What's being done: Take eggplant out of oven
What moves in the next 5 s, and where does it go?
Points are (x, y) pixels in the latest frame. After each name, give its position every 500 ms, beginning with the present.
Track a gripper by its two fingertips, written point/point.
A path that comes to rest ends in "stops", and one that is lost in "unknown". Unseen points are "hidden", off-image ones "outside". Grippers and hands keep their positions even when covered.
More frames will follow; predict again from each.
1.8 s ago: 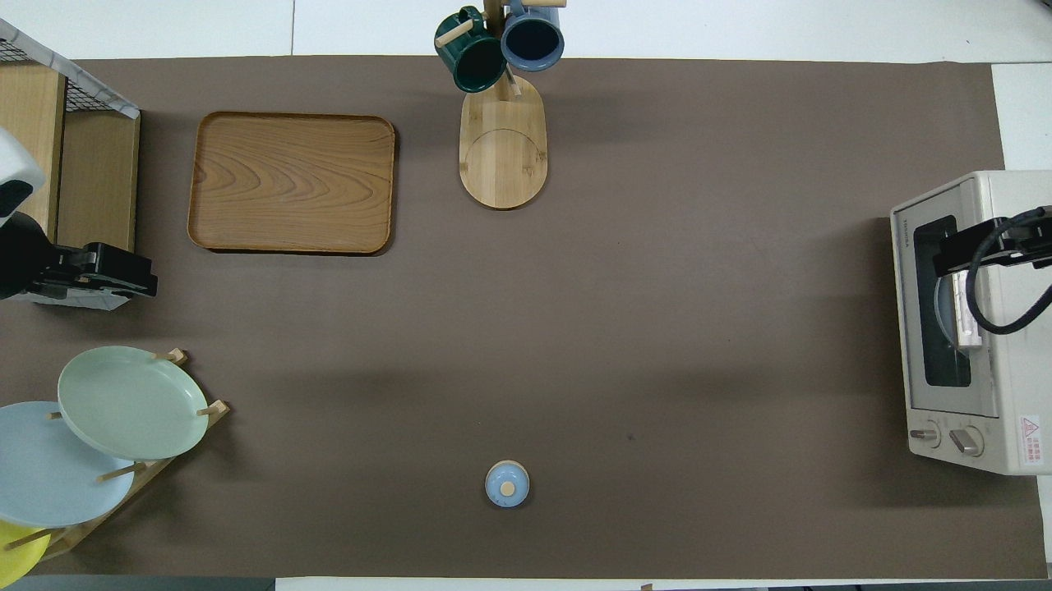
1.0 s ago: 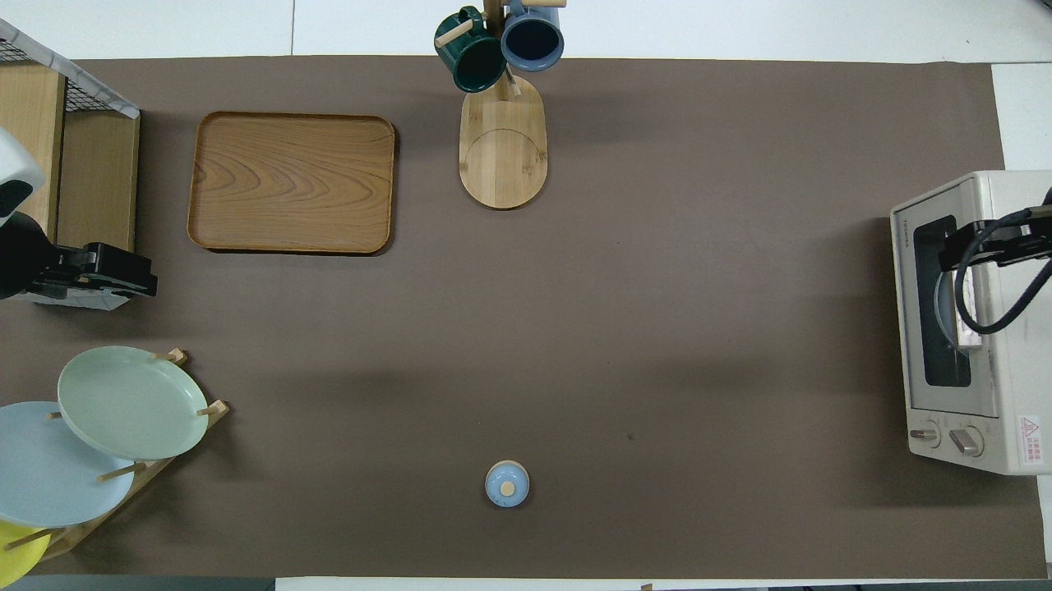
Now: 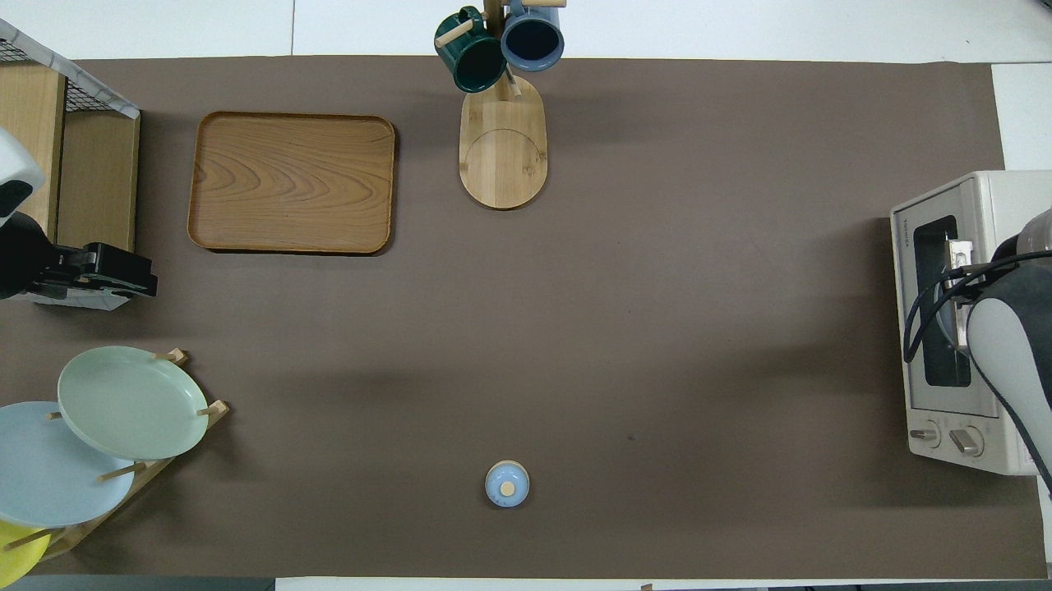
light blue plate: (983, 307) hidden hidden (983, 307) hidden hidden (934, 295) (915, 283) (850, 280) (693, 299) (536, 317)
oven door with glass window: (944, 300) (927, 300) (879, 304) (857, 307) stops
robot's left gripper: (146, 284)/(60, 287) (146, 284)/(60, 287) (146, 284)/(60, 287) (145, 284)/(59, 287) (145, 284)/(59, 287) (144, 284)/(59, 287) (143, 285)/(58, 288) (134, 284)/(49, 289) (134, 284)/(49, 289) (123, 279)/(38, 286) (103, 265)/(17, 274)
robot's right gripper: (967, 295)/(967, 295) (941, 297)/(941, 297) (831, 293)/(831, 294) (784, 294)/(783, 294) (775, 285)/(759, 285) (862, 297)/(820, 299) (883, 306)/(844, 312) (870, 310)/(863, 312) (792, 292)/(791, 293) (599, 311)/(597, 311) (467, 323)/(466, 323)

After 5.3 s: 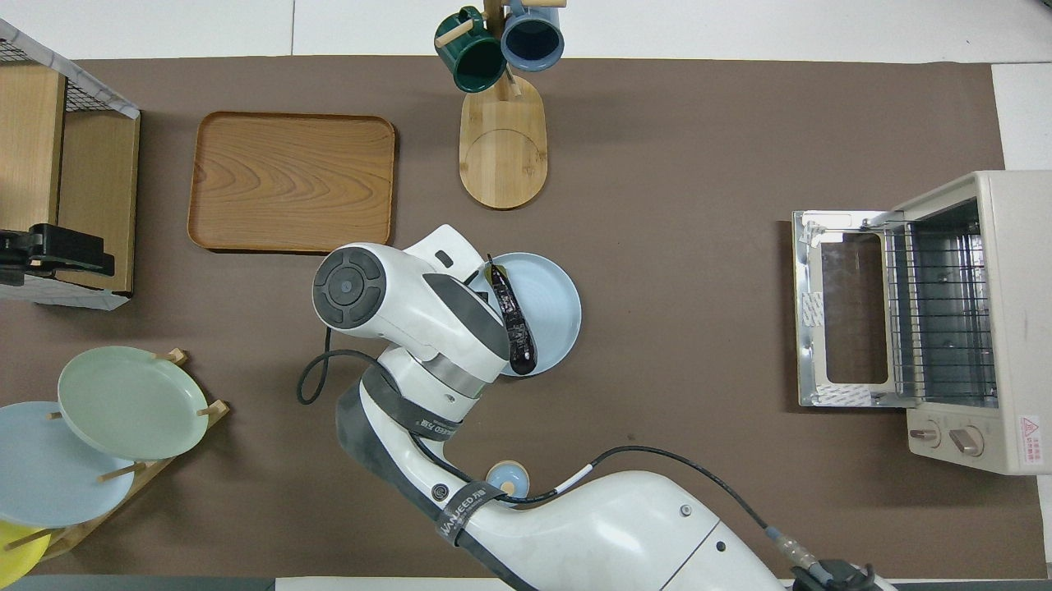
dark purple eggplant: (511, 317) hidden (511, 317) (511, 317) (511, 317) (511, 315) (489, 291) (397, 235) (263, 170) (255, 144) (277, 145)
oven door with glass window: (851, 309) (851, 309) (851, 309) (851, 309) (851, 309) (854, 308) (868, 305) (902, 303) (944, 300) stops
robot's left gripper: (101, 264)/(16, 274) (133, 264)/(49, 271) (349, 254)/(277, 274) (513, 292)/(453, 313) (543, 321)/(488, 337) (535, 331)/(498, 341) (523, 320)/(500, 327) (413, 231)/(387, 240) (284, 188)/(259, 193) (280, 160)/(257, 163) (297, 161)/(265, 165)
robot's right gripper: (462, 305)/(446, 304) (564, 255)/(536, 258) (689, 306)/(689, 306) (760, 309)/(759, 309) (785, 310)/(785, 310) (789, 309)/(788, 309) (815, 305)/(815, 306) (883, 300)/(882, 301) (969, 317)/(969, 317) (1043, 292)/(974, 311) (1033, 278)/(947, 297)

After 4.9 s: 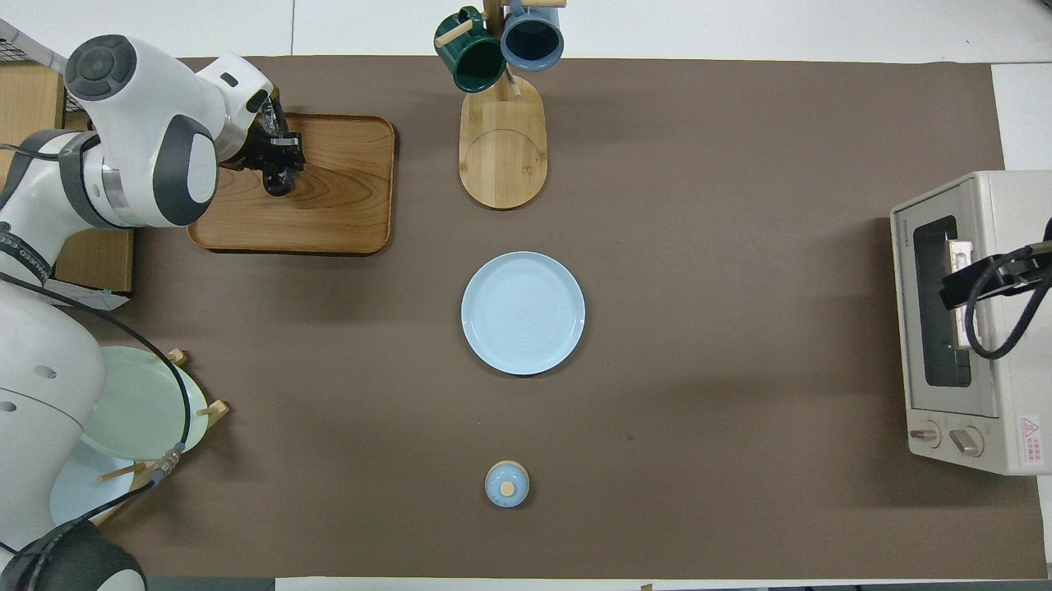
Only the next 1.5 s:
robot's left gripper: (295, 161)/(268, 164) (278, 144)/(219, 154) (158, 158)/(80, 174) (121, 240)/(32, 255)

